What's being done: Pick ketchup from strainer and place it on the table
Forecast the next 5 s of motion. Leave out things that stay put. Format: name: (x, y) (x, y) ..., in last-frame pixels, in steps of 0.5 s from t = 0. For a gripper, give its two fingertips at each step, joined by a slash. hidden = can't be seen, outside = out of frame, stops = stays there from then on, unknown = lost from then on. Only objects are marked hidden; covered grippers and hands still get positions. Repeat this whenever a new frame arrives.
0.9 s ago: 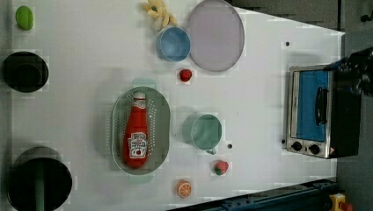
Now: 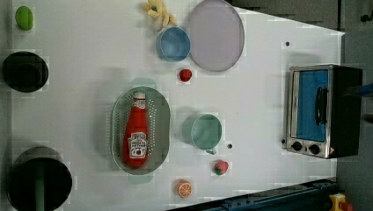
red ketchup bottle: (136, 133) (136, 133) (136, 133) (136, 133) (136, 133) (137, 131) (137, 130) (149, 132) (169, 130) (207, 107) (254, 80)
black robot gripper: outside (228, 140)/(252, 141) (193, 154)/(217, 156) (150, 163)/(172, 166) (138, 160)/(160, 161) (133, 152)/(152, 153) (128, 145)/(144, 145) (141, 148)/(154, 149) (160, 148)/(174, 150) (199, 122)/(213, 124) (246, 89)/(258, 93)

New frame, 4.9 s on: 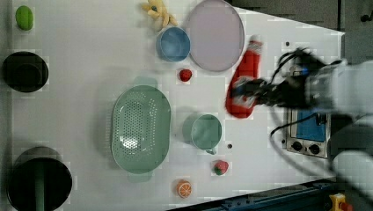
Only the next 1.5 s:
red ketchup bottle: (244, 81) (285, 76) (293, 88) (271, 99)
black robot gripper: (235, 92)/(248, 95) (278, 83)/(290, 89) (288, 92)/(299, 99) (266, 103)/(276, 109)

